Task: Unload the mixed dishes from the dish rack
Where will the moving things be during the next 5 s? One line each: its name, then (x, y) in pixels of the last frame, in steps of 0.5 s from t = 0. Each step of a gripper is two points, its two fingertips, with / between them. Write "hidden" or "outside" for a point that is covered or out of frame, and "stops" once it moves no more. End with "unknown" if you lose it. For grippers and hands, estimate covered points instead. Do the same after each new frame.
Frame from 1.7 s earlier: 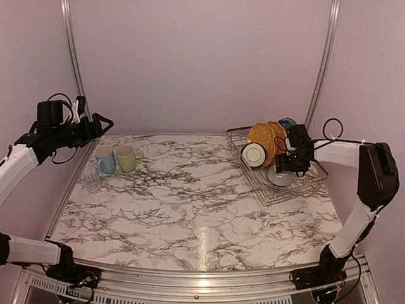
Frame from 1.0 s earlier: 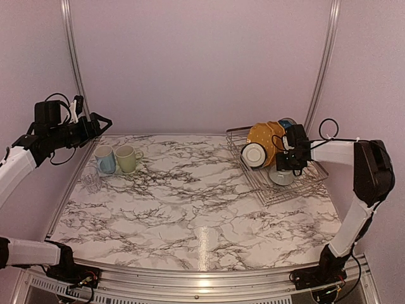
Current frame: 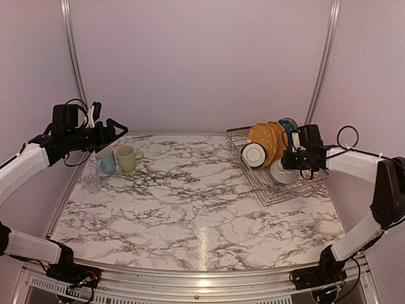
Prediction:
pale green bowl: (283, 172) (282, 172) (282, 175) (284, 164) (266, 148) (234, 147) (217, 154) (215, 157) (210, 161) (178, 168) (138, 176)
robot's left gripper: (114, 139)/(127, 130) (119, 141)/(132, 133) (123, 144)/(137, 136) (133, 146)/(146, 138) (166, 146)/(175, 135) (209, 159)/(209, 143) (214, 151)/(211, 138) (213, 149)/(212, 145) (211, 149)/(211, 148) (189, 161)/(190, 160) (145, 177)/(146, 177)
robot's right gripper: (282, 161)/(292, 161) (280, 161)/(290, 162) (280, 164)/(290, 165) (287, 154)/(297, 156) (276, 134)/(284, 137) (235, 137)/(240, 141) (220, 143)/(224, 147) (218, 142)/(222, 146) (217, 144)/(222, 148) (217, 143)/(230, 148) (219, 145)/(232, 148)

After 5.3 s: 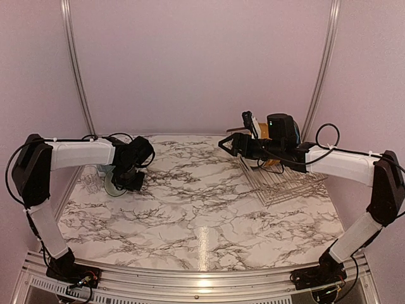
robot's left gripper: (129, 187)/(131, 187) (124, 189)/(125, 190) (120, 188)/(127, 191) (118, 179)/(131, 185) (120, 168)/(136, 172) (127, 165)/(144, 168) (130, 168)/(146, 171) (132, 170)/(149, 172) (134, 172)/(151, 175) stops
robot's right gripper: (219, 144)/(233, 148) (220, 144)/(235, 148) (224, 145)/(242, 147) (259, 138)/(281, 139) (252, 148)/(274, 146) (238, 138)/(256, 136) (233, 141)/(250, 141) (238, 141)/(254, 142) (241, 142)/(258, 143) (245, 150)/(262, 151) (245, 154)/(264, 157)

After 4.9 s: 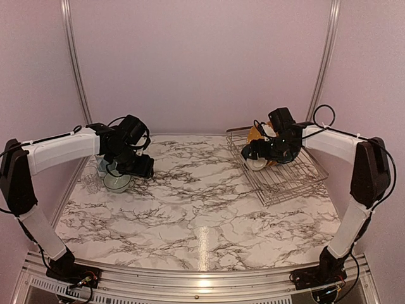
dark blue and white bowl: (255, 157) (255, 156) (255, 157) (257, 159) (257, 159) (258, 159) (258, 160) (258, 161) (265, 164) (268, 147) (229, 153)
robot's left gripper: (136, 172)/(152, 175) (139, 172)/(155, 175) (137, 176)/(153, 179) (139, 176)/(155, 179) (139, 178)/(155, 181) (139, 179)/(155, 183) (139, 179)/(155, 182) (141, 178)/(156, 181) (143, 178)/(158, 181) (145, 177)/(160, 178) (154, 166)/(169, 164)
robot's right gripper: (247, 156)/(264, 158) (238, 135)/(261, 138) (243, 144)/(265, 142) (245, 149)/(268, 147) (248, 152)/(271, 155) (253, 151)/(270, 159) (262, 156)/(271, 162) (271, 168)/(272, 168) (277, 169)/(278, 170) (288, 155)/(289, 155) (247, 145)/(248, 145)

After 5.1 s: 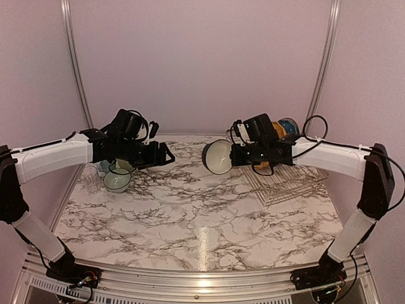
dark blue and white bowl: (218, 157) (205, 164) (198, 167) (193, 168) (178, 170) (130, 162) (117, 169) (117, 173) stops
robot's left gripper: (159, 163)/(174, 160) (173, 158)/(190, 158) (180, 166)/(190, 167) (178, 166)/(181, 166) (164, 169)/(165, 170) (114, 166)/(115, 166) (104, 175)/(105, 175) (103, 179)/(105, 179) (100, 179)/(107, 177) (96, 162)/(111, 155) (107, 153)/(123, 143)
robot's right gripper: (231, 156)/(231, 156) (213, 168)/(214, 168) (212, 167)/(212, 167) (208, 167)/(209, 167) (191, 155)/(214, 154) (200, 142)/(223, 141) (202, 144)/(225, 144) (204, 145)/(226, 145) (206, 144)/(229, 144) (245, 135)/(268, 137) (266, 143)/(284, 145)

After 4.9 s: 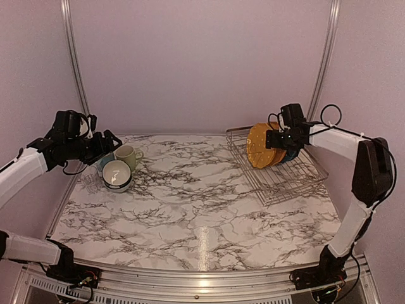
yellow dotted plate: (261, 146) (261, 146) (261, 146) (261, 146) (261, 146) (261, 146) (263, 146) (262, 138) (265, 122) (233, 127) (186, 154)
robot's left gripper: (105, 152)/(121, 143) (113, 151)/(128, 142) (115, 149)/(130, 140) (117, 150)/(132, 141) (116, 149)/(131, 139) (115, 148)/(130, 139) (115, 148)/(131, 139) (116, 148)/(131, 139) (116, 149)/(132, 139) (112, 146)/(127, 137) (112, 150)/(128, 141)
robot's right gripper: (266, 142)/(285, 144) (267, 139)/(283, 141) (267, 134)/(286, 136) (264, 140)/(277, 141) (264, 140)/(272, 141) (267, 141)/(271, 141) (268, 140)/(272, 140) (267, 132)/(271, 131) (271, 118)/(275, 117) (244, 103)/(248, 104) (195, 153)/(199, 155)

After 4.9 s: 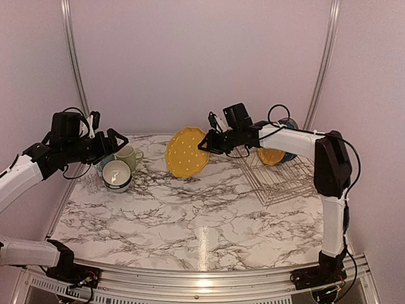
yellow dotted plate: (187, 152) (175, 169) (172, 172) (173, 173) (174, 176) stops
robot's left gripper: (112, 150)/(127, 140) (115, 151)/(131, 142) (117, 156)/(133, 147) (119, 156)/(135, 148) (122, 158)/(137, 150) (124, 159)/(140, 151) (125, 159)/(141, 151) (126, 156)/(142, 147) stops
robot's right gripper: (199, 146)/(202, 147) (186, 169)/(189, 170) (182, 166)/(187, 169) (179, 169)/(191, 173) (189, 166)/(207, 164) (212, 134)/(235, 128) (264, 132)/(286, 131) (275, 141)/(292, 142) (276, 140)/(285, 141) (278, 139)/(282, 139) (279, 138)/(283, 137)

